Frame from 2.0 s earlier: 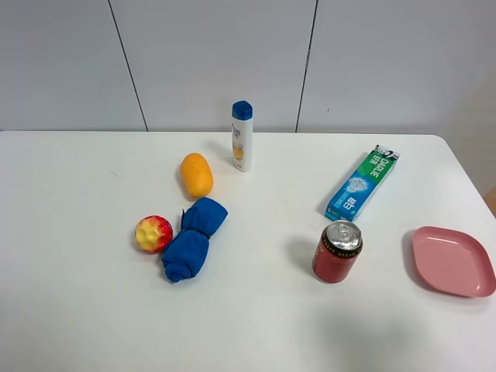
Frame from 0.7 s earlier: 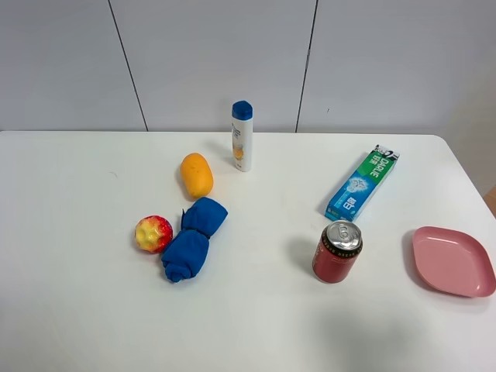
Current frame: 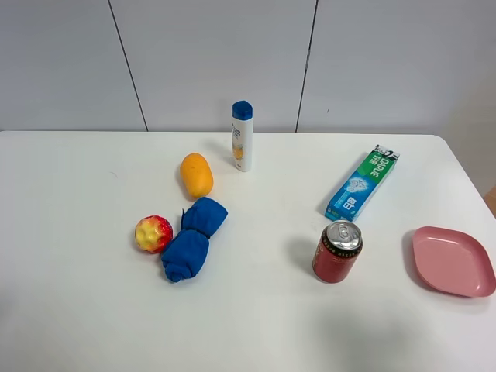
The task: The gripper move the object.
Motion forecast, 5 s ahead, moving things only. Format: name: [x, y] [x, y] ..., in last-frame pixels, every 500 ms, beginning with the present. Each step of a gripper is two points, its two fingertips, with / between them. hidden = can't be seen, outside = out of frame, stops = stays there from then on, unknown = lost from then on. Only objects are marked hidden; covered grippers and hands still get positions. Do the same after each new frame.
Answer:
multicolored ball: [153, 234] [153, 234] [153, 234] [153, 234] [153, 234] [153, 234] [153, 234] [153, 234] [153, 234] [151, 231] [147, 209]
black robot gripper: outside outside [65, 250]/[6, 256] [109, 235]/[45, 240] [144, 223]/[86, 220] [160, 232]/[107, 227] [169, 235]/[119, 227] [172, 235]/[123, 226] [172, 240]/[124, 231] [169, 238]/[131, 232] [166, 216]/[127, 210]

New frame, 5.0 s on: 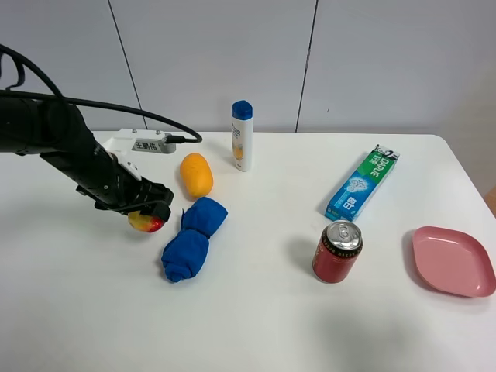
multicolored ball: [146, 214] [153, 158] [167, 124] [164, 111] [173, 124] [180, 138] [185, 131] [169, 138] [166, 155] [164, 157] [159, 146]
black robot gripper: [166, 221]/[127, 215] [173, 164]/[131, 159] [185, 130]/[148, 125] [181, 115]/[149, 113] [188, 124]/[157, 122] [194, 124]/[157, 125] [203, 112]/[163, 112] [170, 42]/[118, 42] outside outside outside

